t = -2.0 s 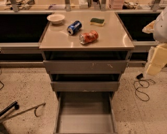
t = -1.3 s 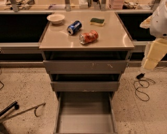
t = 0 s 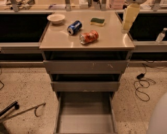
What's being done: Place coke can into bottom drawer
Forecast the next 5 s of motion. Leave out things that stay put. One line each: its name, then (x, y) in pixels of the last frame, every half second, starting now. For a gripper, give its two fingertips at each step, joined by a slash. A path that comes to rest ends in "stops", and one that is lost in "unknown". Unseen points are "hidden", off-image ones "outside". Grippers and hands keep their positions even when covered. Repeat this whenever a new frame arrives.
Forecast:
robot gripper with yellow fingers: (124, 32)/(125, 11) (122, 32)/(123, 11) (115, 32)/(115, 9) (109, 35)/(108, 7) (106, 39)/(104, 10) (103, 41)/(100, 12) (99, 41)/(95, 12) (97, 41)/(91, 12) (95, 43)/(89, 15) (92, 45)/(86, 19) (90, 47)/(84, 23)

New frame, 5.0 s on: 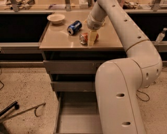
red coke can: (89, 37) (89, 37) (89, 37) (89, 38) (88, 39) (89, 36) (91, 34) (94, 40) (94, 49) (94, 58) (96, 72)
robot gripper with yellow fingers: (90, 47)/(84, 23) (91, 48)/(86, 23) (92, 48)/(88, 24) (92, 49)/(88, 27) (90, 47)/(88, 31) (91, 44)/(89, 29) (93, 41)/(90, 27) (96, 49)/(94, 33) (96, 58)/(94, 43) (96, 66)/(93, 52) (98, 80)/(95, 65)

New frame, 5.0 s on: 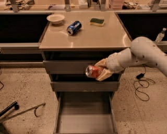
red coke can: (96, 72) (91, 91) (89, 102) (89, 107) (88, 113) (83, 115) (83, 116) (83, 119) (83, 120) (83, 120) (81, 121)
robot gripper with yellow fingers: (98, 80)/(95, 65) (92, 98)/(91, 85) (90, 108)/(89, 96) (90, 113)/(89, 101) (89, 119)/(89, 107) (83, 121)/(84, 110) (83, 122)/(84, 111) (83, 125)/(85, 114) (83, 125)/(85, 115) (82, 126)/(85, 116) (81, 127)/(83, 116)

